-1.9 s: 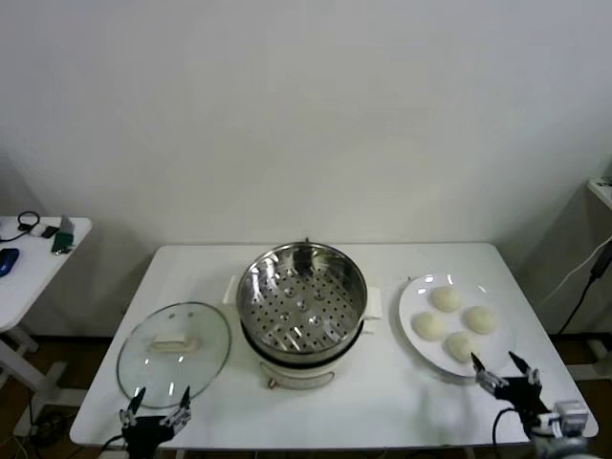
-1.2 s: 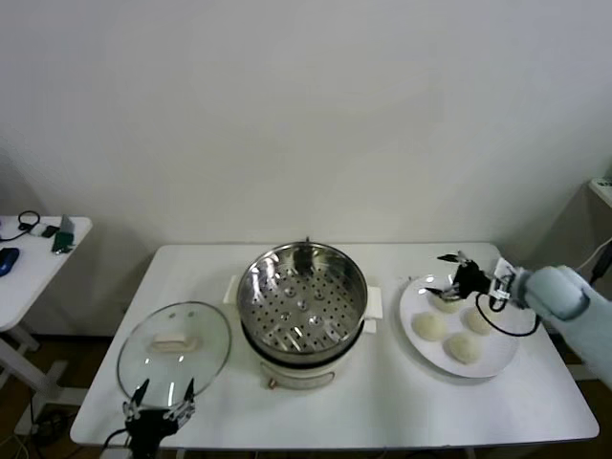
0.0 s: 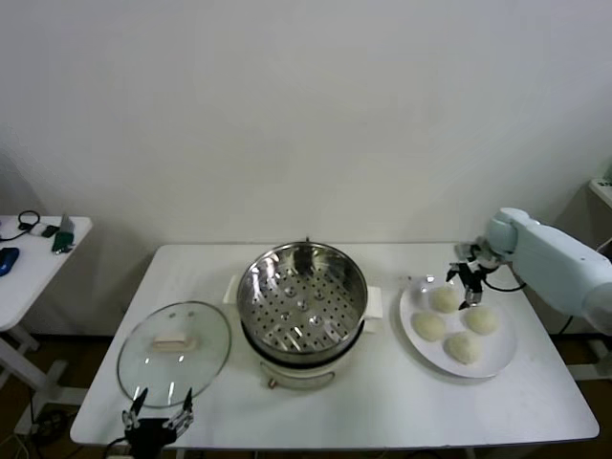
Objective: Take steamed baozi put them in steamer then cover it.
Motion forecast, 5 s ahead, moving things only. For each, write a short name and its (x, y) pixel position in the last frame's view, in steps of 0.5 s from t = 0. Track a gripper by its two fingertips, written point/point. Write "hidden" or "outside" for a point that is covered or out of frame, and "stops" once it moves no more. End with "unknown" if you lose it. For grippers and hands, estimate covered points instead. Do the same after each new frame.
white baozi: (446, 299) (443, 294) (421, 263) (348, 228) (321, 265) (301, 286) stops
robot's left gripper: (146, 388)/(189, 387) (144, 387)/(187, 386) (147, 383)/(190, 382) (142, 380)/(185, 379) (136, 380)/(180, 379) (135, 381)/(179, 379) (138, 378)/(183, 377) (139, 373)/(183, 372) (137, 378)/(181, 376) stops
robot's right gripper: (446, 284)/(457, 312) (443, 282)/(451, 303) (399, 215)/(413, 236) (314, 247)/(340, 261) (299, 275)/(324, 283) (290, 273)/(320, 284) (363, 225)/(391, 252) (448, 277)/(462, 311) (435, 301)/(443, 334) (424, 307)/(430, 335) (425, 308)/(429, 325)

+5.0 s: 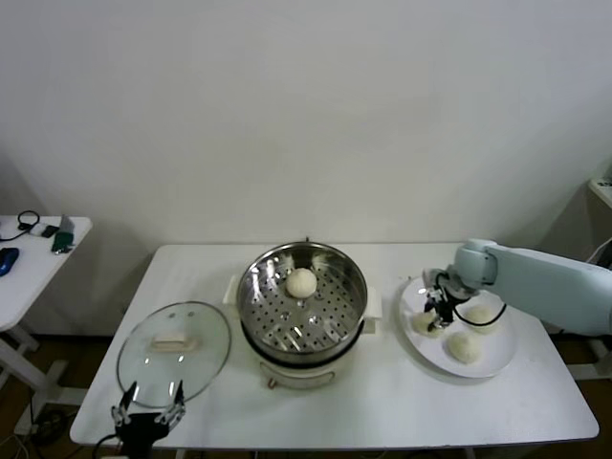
white baozi: (427, 324) (409, 263) (318, 248) (296, 272) (274, 296) (267, 300) stops
white baozi: (464, 347) (464, 347) (464, 347) (464, 347) (464, 347) (464, 347) (464, 347) (464, 347) (464, 347) (464, 347) (453, 317)
robot's left gripper: (135, 381)/(180, 380) (136, 376)/(181, 375) (133, 373)/(179, 371) (133, 373)/(179, 371) (135, 372)/(181, 371) (140, 371)/(185, 370) (142, 368)/(187, 367) (139, 369)/(185, 369) stops
robot's right gripper: (425, 308)/(429, 325) (388, 234)/(394, 252) (301, 250)/(308, 270) (278, 286)/(287, 304) (264, 289)/(273, 308) (283, 267)/(299, 300) (414, 262)/(432, 296) (464, 308)/(479, 343) (463, 321)/(475, 355) (458, 331)/(466, 357) (439, 289)/(451, 311)

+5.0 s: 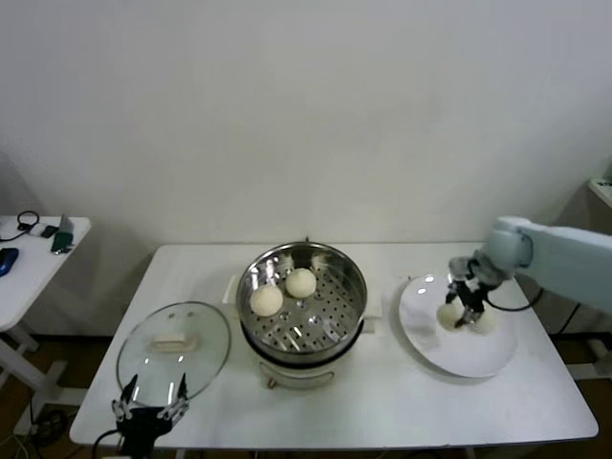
white baozi: (453, 317) (395, 321) (336, 324) (309, 328) (304, 330) (298, 333) stops
white baozi: (480, 319) (480, 319) (480, 319) (480, 319) (480, 319) (480, 319) (480, 319) (480, 319) (480, 319) (462, 272) (392, 258)
robot's right gripper: (439, 289)/(451, 311) (343, 239)/(368, 256) (303, 311)/(333, 313) (286, 333)/(318, 332) (308, 291)/(349, 299) (439, 252)/(467, 282) (481, 282)/(498, 314) (478, 298)/(491, 329) (477, 306)/(485, 327) (458, 258)/(466, 279) (369, 229)/(380, 254)

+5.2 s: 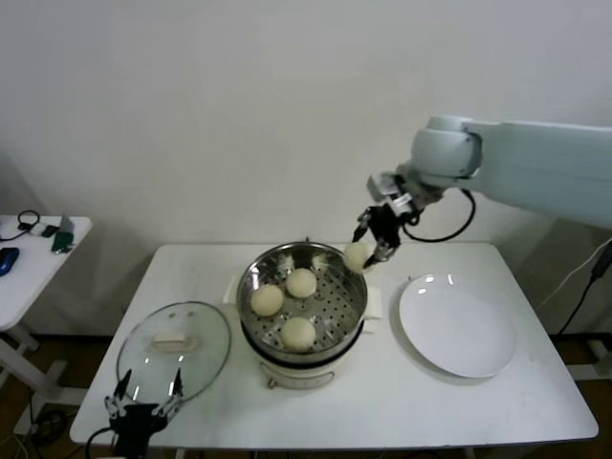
white baozi: (360, 257) (341, 292) (334, 307) stops
robot's left gripper: (130, 370)/(178, 368) (129, 371)/(177, 369) (129, 369)/(177, 367) (127, 359)/(175, 357) (131, 332)/(179, 331) (134, 315)/(182, 320) (130, 317)/(168, 333) (145, 335)/(163, 355) (158, 325)/(168, 345) (164, 314)/(171, 332) (167, 321)/(170, 327)
robot's right gripper: (352, 250)/(363, 275) (333, 288)/(344, 311) (326, 284)/(340, 318) (332, 216)/(331, 253) (414, 176)/(388, 199) (479, 241)/(447, 250) (488, 337)/(453, 341) (482, 365)/(445, 367) (479, 378)/(441, 380) stops

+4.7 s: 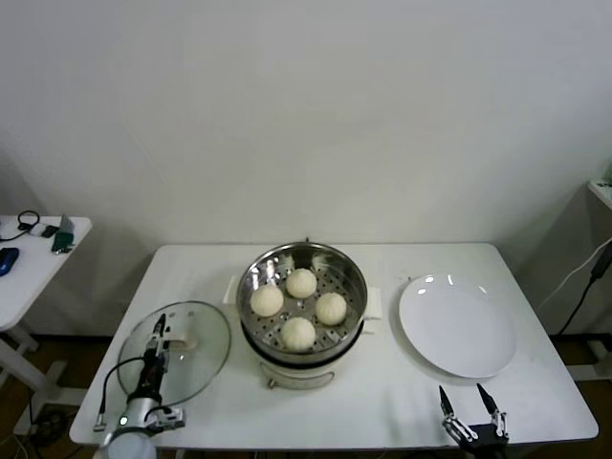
glass lid with white handle: (174, 354) (167, 355) (137, 330) (158, 288) (235, 289) (295, 287) (316, 297) (301, 298) stops
robot's left gripper: (166, 316)/(171, 329) (164, 324)/(165, 326) (129, 297)/(130, 299) (144, 252)/(146, 254) (223, 249)/(225, 252) (283, 248)/(284, 251) (307, 259)/(308, 261) (297, 260)/(297, 262) (298, 260)/(298, 262) (299, 261)/(299, 263) (301, 254)/(303, 266)
robot's right gripper: (478, 381)/(440, 383) (478, 378)/(440, 380) (479, 376)/(440, 378) (477, 375)/(437, 377) (471, 372)/(432, 373) (471, 374)/(433, 374) stops

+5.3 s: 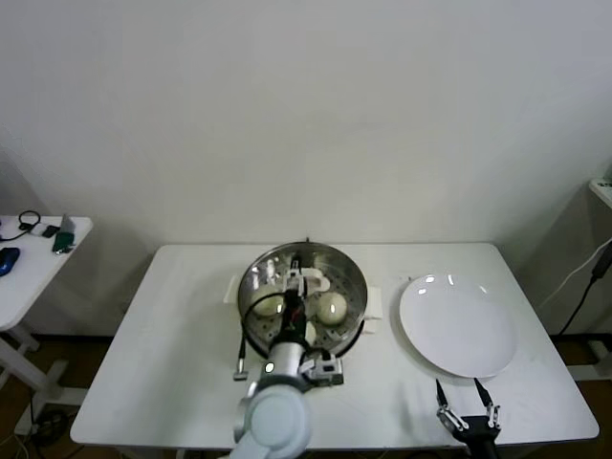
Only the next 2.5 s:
robot's left gripper: (299, 254)/(304, 278) (276, 254)/(295, 283) (177, 292)/(221, 307) (145, 342)/(191, 345) (141, 368)/(186, 368) (141, 371)/(185, 371)
robot's right gripper: (475, 376)/(437, 377) (481, 370)/(442, 369) (486, 362)/(446, 360) (489, 356)/(448, 354) (485, 352)/(445, 351) (480, 351)/(440, 350)

